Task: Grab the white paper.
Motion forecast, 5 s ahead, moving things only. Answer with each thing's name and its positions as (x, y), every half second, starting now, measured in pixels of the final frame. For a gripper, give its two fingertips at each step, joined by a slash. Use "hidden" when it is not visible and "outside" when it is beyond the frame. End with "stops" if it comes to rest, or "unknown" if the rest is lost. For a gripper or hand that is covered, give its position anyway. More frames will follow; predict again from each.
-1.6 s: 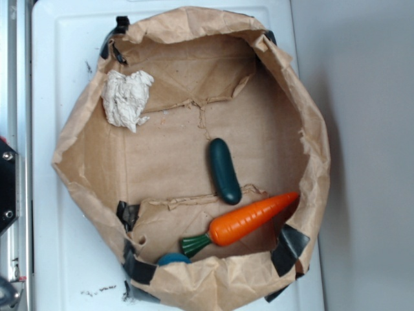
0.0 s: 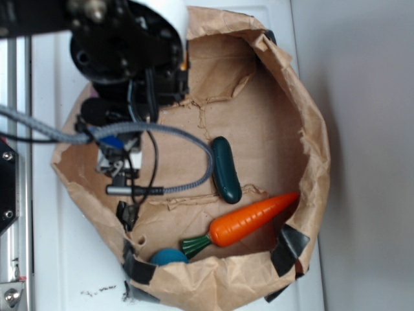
crumpled white paper: hidden (127, 100) (127, 100) (127, 100) (127, 100) (129, 102) (134, 107) hidden (117, 122) (170, 150) (168, 149)
black robot gripper: (123, 172)/(128, 104) (132, 175)/(136, 107) (132, 175)/(136, 107) (151, 172)/(158, 109) (145, 159)/(154, 99) (141, 146)/(152, 92) (145, 140)/(155, 103) (145, 144)/(154, 118) (128, 136)/(137, 111) (130, 131)/(137, 105) (125, 153)/(135, 111)

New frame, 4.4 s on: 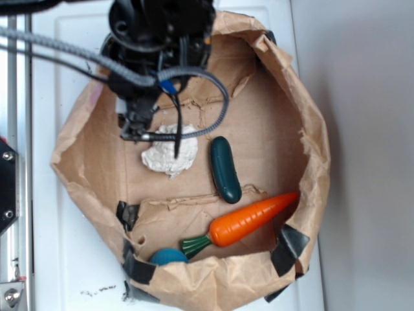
crumpled white paper: (170, 150) (169, 149) (167, 149) (166, 149) (166, 149) (166, 150) (165, 152) (164, 155) (162, 138) (158, 116) (157, 103)
black robot gripper: (131, 127)/(138, 104) (126, 149)/(136, 110) (121, 165)/(133, 111) (120, 168)/(132, 104) (134, 157)/(138, 92) (155, 178)/(152, 114) (161, 178)/(160, 126) (168, 179)/(168, 139) (174, 161)/(172, 127) (179, 138)/(175, 108) (182, 124)/(177, 97)

